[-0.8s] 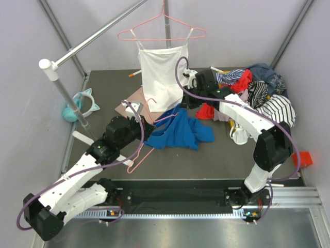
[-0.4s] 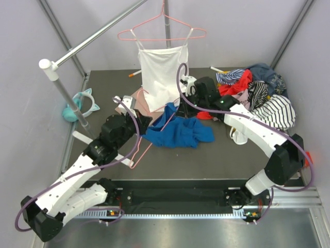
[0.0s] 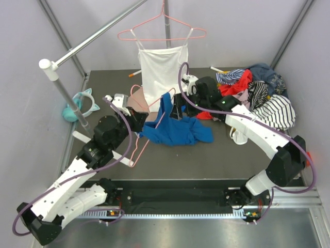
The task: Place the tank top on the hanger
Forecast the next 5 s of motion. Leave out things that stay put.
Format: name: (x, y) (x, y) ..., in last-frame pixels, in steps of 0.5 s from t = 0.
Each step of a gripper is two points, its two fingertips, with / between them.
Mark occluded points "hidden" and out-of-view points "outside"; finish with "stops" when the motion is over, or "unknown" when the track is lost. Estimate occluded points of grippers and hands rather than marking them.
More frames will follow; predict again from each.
blue tank top: (175, 126) (154, 114) (152, 100) (151, 90) (145, 86) (141, 87) (139, 91) (138, 94) stops
pink wire hanger: (147, 120) (131, 107) (130, 87) (132, 67) (122, 58) (115, 60) (114, 68) (113, 74) stops
robot's left gripper: (147, 113)/(147, 113) (127, 99)/(127, 99) (128, 76)/(128, 76) (133, 48)/(133, 48) (120, 45)/(120, 45) (109, 48)/(109, 48) (112, 59)/(112, 59) (111, 62)/(111, 62) (105, 67)/(127, 62) (95, 90)/(118, 89) (93, 109)/(114, 108)
robot's right gripper: (170, 116)/(183, 111) (183, 103)/(198, 100) (192, 108)/(206, 105) (195, 110)/(209, 108) (197, 111)/(211, 109) (196, 112)/(210, 110) (195, 112)/(210, 110) (195, 112)/(210, 110) (196, 112)/(210, 110) (200, 108)/(216, 105) (212, 106)/(230, 103)

